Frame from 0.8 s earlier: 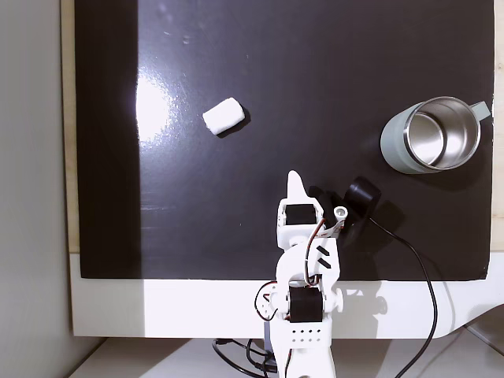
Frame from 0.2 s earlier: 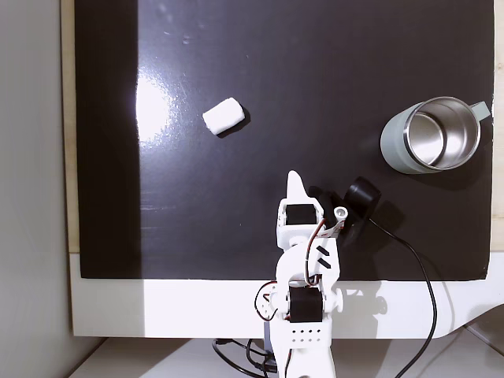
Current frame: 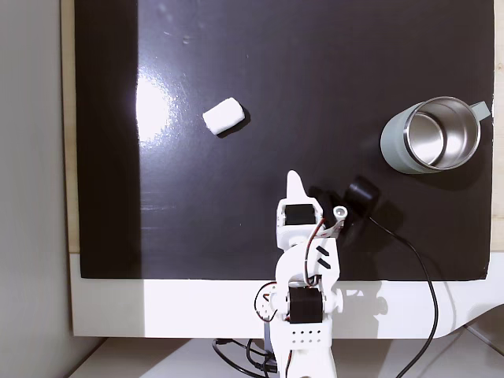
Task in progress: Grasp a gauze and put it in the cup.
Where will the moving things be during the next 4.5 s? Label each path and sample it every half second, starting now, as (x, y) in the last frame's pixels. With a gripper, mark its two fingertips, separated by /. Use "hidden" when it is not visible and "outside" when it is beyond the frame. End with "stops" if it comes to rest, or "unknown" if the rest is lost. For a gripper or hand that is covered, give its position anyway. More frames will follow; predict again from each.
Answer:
white gauze roll: (224, 117) (224, 117) (224, 117) hidden hidden hidden hidden (416, 104) (458, 129) (459, 133)
gripper: (296, 173)/(296, 173) (276, 125)/(276, 123) (256, 117)/(232, 78) (243, 127)/(221, 92) (232, 130)/(216, 106) (228, 122)/(225, 117) (265, 89)/(263, 81) (425, 108)/(429, 100) (465, 135)/(470, 128) (459, 144)/(464, 138)

